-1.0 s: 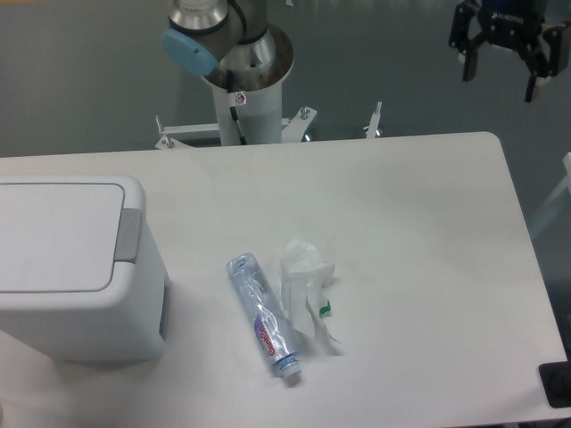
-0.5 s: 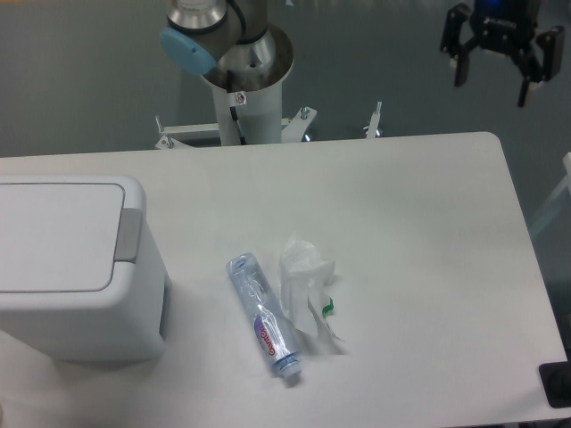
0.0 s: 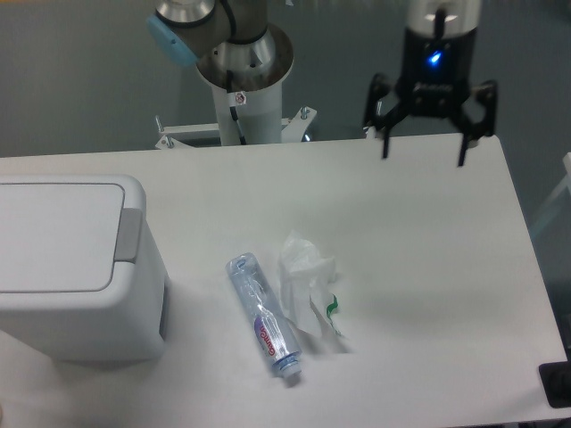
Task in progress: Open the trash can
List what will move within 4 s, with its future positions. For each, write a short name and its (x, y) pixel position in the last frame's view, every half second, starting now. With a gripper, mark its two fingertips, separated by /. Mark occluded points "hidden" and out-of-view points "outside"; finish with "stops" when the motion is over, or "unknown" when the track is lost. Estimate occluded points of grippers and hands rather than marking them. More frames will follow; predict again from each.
gripper: (460, 163)/(389, 158) (339, 211)/(270, 213) (256, 237)/(188, 235) (219, 246)/(150, 241) (208, 249)/(140, 243) (206, 252)/(138, 246) (207, 255)/(139, 250) (207, 255)/(139, 250) (222, 251)/(150, 244)

